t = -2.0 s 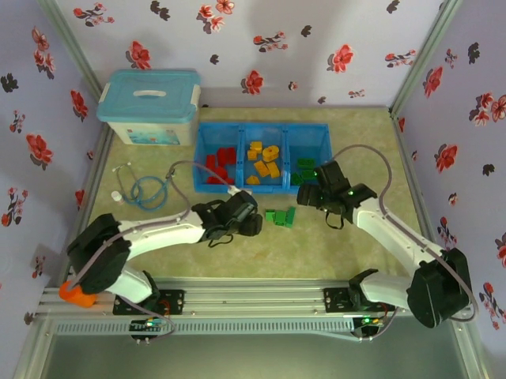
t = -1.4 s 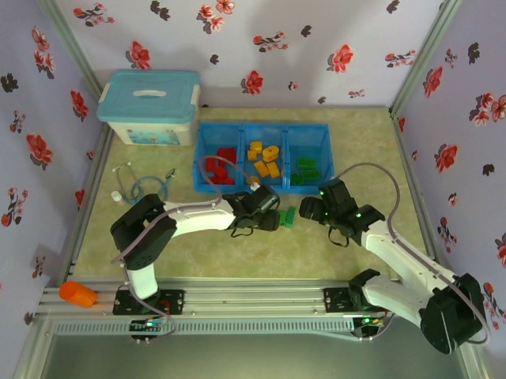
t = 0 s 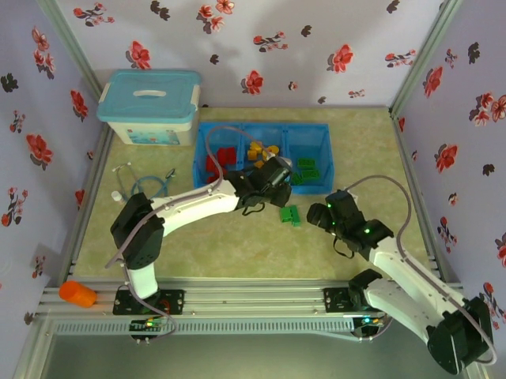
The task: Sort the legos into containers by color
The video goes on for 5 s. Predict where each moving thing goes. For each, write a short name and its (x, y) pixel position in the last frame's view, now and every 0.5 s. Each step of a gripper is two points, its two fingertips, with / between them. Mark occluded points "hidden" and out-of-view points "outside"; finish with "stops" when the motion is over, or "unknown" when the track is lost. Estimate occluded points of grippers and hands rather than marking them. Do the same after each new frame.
robot's left gripper: (277, 189)/(285, 192) (291, 160)/(299, 163) (282, 144)/(301, 150) (260, 159)/(279, 165) (232, 192)/(250, 196) (218, 206)/(235, 208) (213, 211)/(229, 213) (211, 212)/(228, 214) (211, 216)/(228, 218) stops
robot's right gripper: (314, 212)/(336, 220) (321, 218)/(342, 228) (319, 220)/(340, 229) (310, 222)/(331, 228) (296, 221)/(312, 223) (291, 220)/(304, 220) (293, 222)/(300, 222) (296, 216)/(301, 216) (309, 187)/(314, 187) (301, 151)/(322, 152) (302, 180)/(323, 182)

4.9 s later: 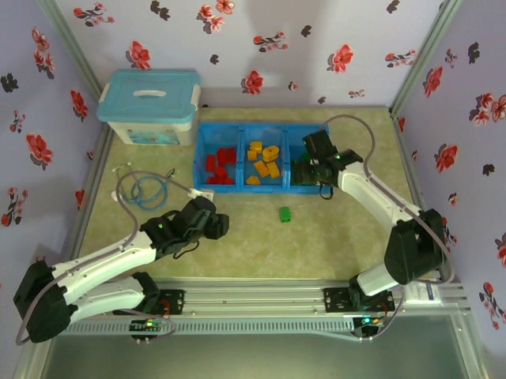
bright green lego block: (285, 214) (285, 214) (285, 214) hidden hidden hidden (301, 168) (303, 169) stops
robot's left gripper: (209, 218)/(225, 219) (210, 219)/(226, 221) (209, 221)/(225, 223) (209, 221)/(224, 223) (204, 220)/(220, 221) (202, 219)/(218, 220) (196, 218)/(212, 218) (173, 210)/(196, 208) (147, 198)/(175, 196) (130, 200)/(163, 196) (130, 208)/(161, 204)
robot's right gripper: (301, 175)/(323, 177) (289, 200)/(308, 200) (279, 215)/(296, 214) (280, 216)/(287, 216) (295, 196)/(303, 196) (308, 164)/(316, 165) (301, 157)/(325, 161) (315, 162)/(341, 168) (329, 179)/(359, 184) (345, 195)/(376, 203) (354, 197)/(385, 207)

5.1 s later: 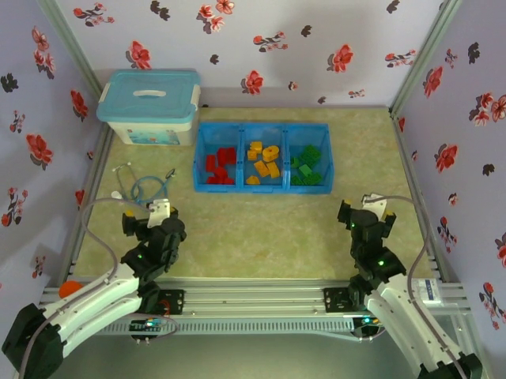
robot's left gripper: (131, 210)/(162, 207) (128, 208)/(159, 203) (124, 203)/(154, 195) (119, 201)/(149, 191) (119, 199)/(148, 188) (120, 195)/(149, 184) (128, 188)/(157, 181) (141, 182)/(170, 181) (139, 176)/(167, 175) stops
robot's right gripper: (352, 201)/(382, 210) (351, 200)/(381, 208) (354, 193)/(383, 203) (355, 188)/(384, 199) (354, 184)/(382, 195) (354, 186)/(382, 197) (348, 182)/(376, 190) (339, 180)/(367, 185) (352, 167)/(378, 175) (350, 171)/(376, 180) (350, 172)/(376, 180)

